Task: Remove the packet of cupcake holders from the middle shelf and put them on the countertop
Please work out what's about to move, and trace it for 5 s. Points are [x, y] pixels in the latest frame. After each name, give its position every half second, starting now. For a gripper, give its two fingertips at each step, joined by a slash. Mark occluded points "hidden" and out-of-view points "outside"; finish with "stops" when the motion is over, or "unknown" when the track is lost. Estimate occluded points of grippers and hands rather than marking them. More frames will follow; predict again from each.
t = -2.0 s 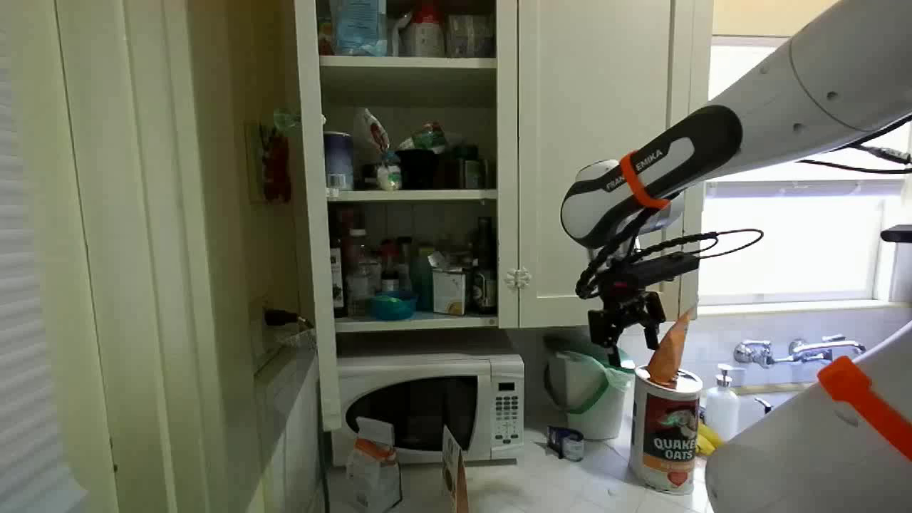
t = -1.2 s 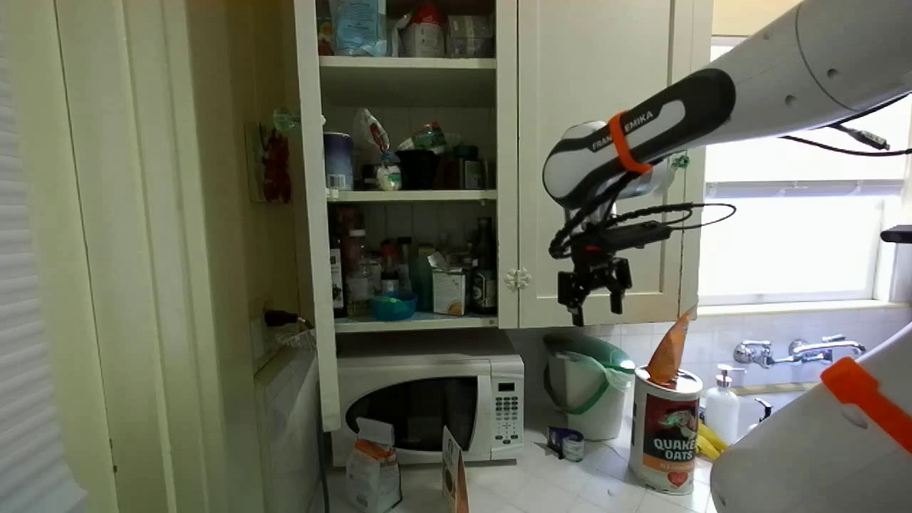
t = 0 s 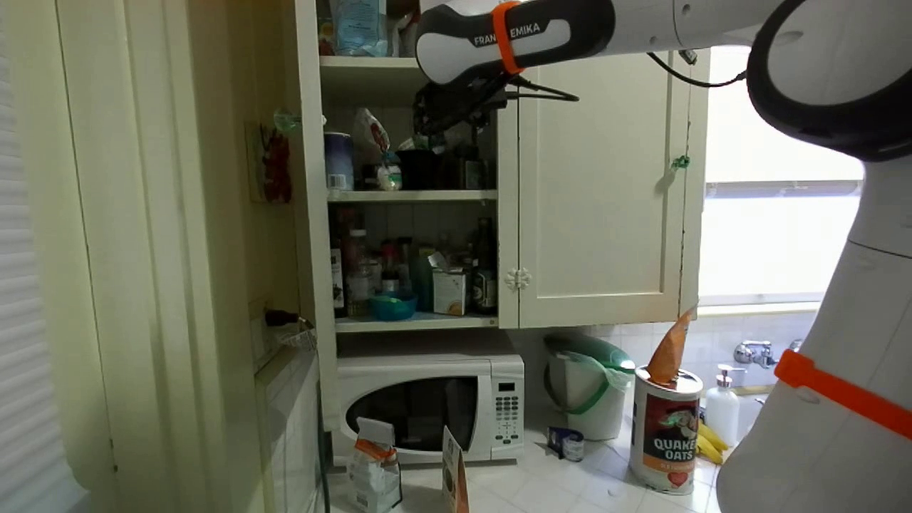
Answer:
packet of cupcake holders: [422, 144] [422, 144] [422, 144] [422, 144] [422, 144] [422, 144] [419, 141] [405, 119] [403, 111] [416, 105] [454, 150]
gripper: [475, 140]/[435, 146] [476, 137]/[436, 144] [460, 133]/[422, 135] [448, 119]/[416, 113] [444, 130]/[418, 123] [441, 138]/[431, 135] [439, 135]/[435, 134] [430, 107]/[425, 106] [435, 100]/[430, 99] [451, 91]/[445, 91] [489, 131]/[483, 131]

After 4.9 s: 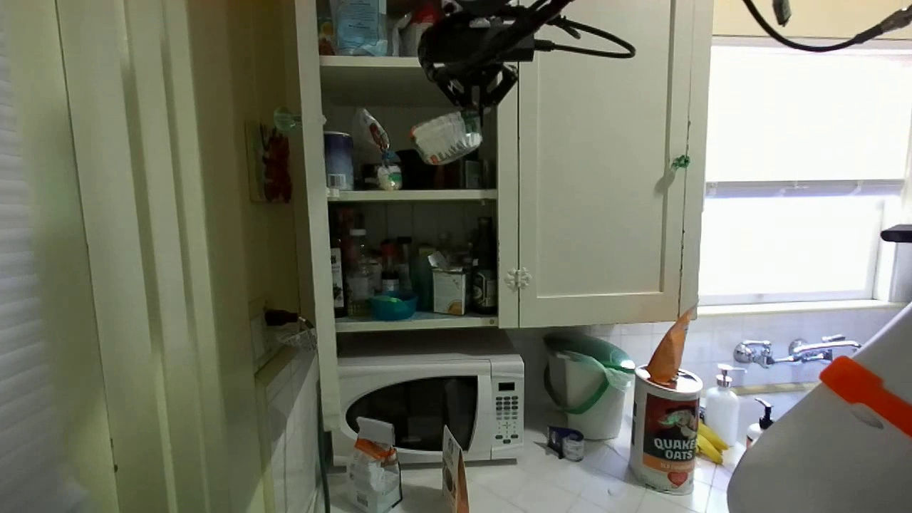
packet of cupcake holders: [446, 138] [504, 218] [513, 225] [511, 229] [520, 285] [548, 301] [571, 322] [587, 349] [585, 366] [580, 381] [573, 403]
gripper: [482, 121]/[475, 122] [543, 204]/[536, 205] [552, 210]/[544, 210] [548, 216]/[541, 216] [559, 279]/[553, 278] [594, 327]/[588, 325] [605, 316]/[600, 314] [620, 352]/[614, 350] [618, 371]/[612, 369] [612, 379]/[606, 377] [600, 396]/[595, 394]

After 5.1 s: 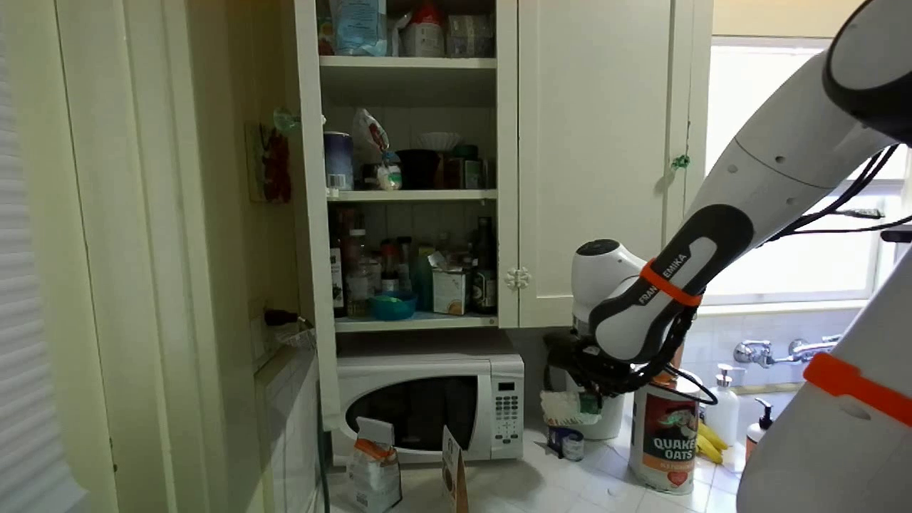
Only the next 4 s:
packet of cupcake holders: [571, 409] [574, 437] [579, 453] [577, 452] [569, 464] [562, 471] [567, 476] stops
gripper: [600, 404]/[595, 402] [602, 433]/[597, 431] [612, 452]/[606, 450] [605, 441]/[600, 439] [600, 455]/[594, 454] [589, 459]/[582, 458] [605, 470]/[575, 466] [632, 475]/[586, 473] [612, 422]/[569, 426]

